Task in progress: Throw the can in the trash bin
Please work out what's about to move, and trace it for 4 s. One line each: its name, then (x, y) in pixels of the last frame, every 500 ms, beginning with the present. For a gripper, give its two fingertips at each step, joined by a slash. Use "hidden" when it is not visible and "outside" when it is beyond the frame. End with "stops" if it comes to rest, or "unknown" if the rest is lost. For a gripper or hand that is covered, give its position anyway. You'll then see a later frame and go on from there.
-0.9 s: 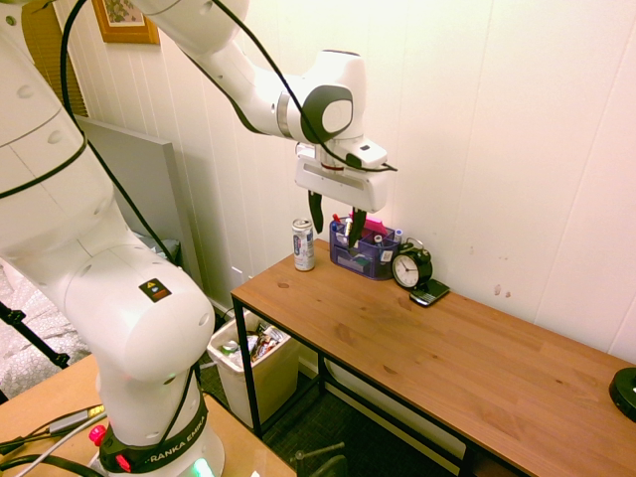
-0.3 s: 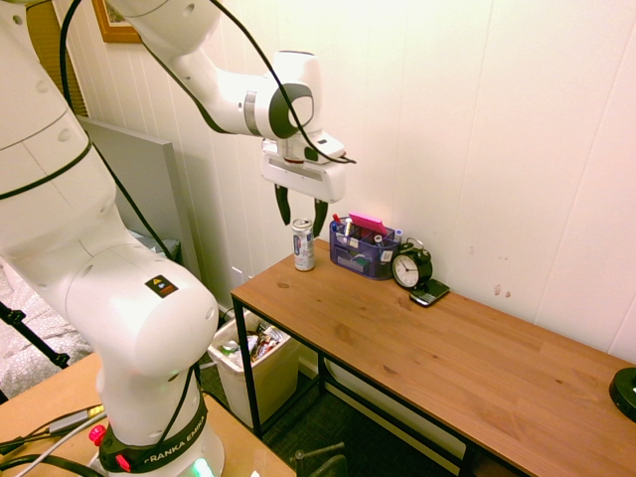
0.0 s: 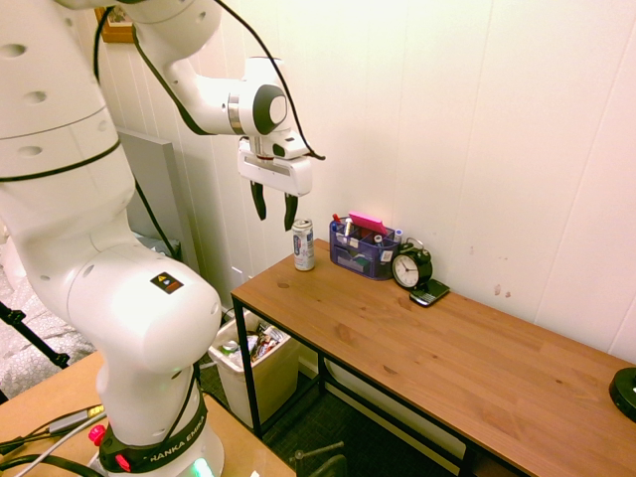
silver drink can: (303, 244) (303, 244) (303, 244) (301, 244) (293, 239) (267, 221) (243, 219) (231, 234) (230, 240)
gripper: (287, 229)/(264, 219) (289, 224)/(270, 215) (306, 234)/(291, 226) (311, 239)/(296, 230) (310, 237)/(300, 232) (287, 219)/(281, 214) (241, 212)/(234, 208) (232, 232)/(225, 228) (234, 231)/(227, 227)

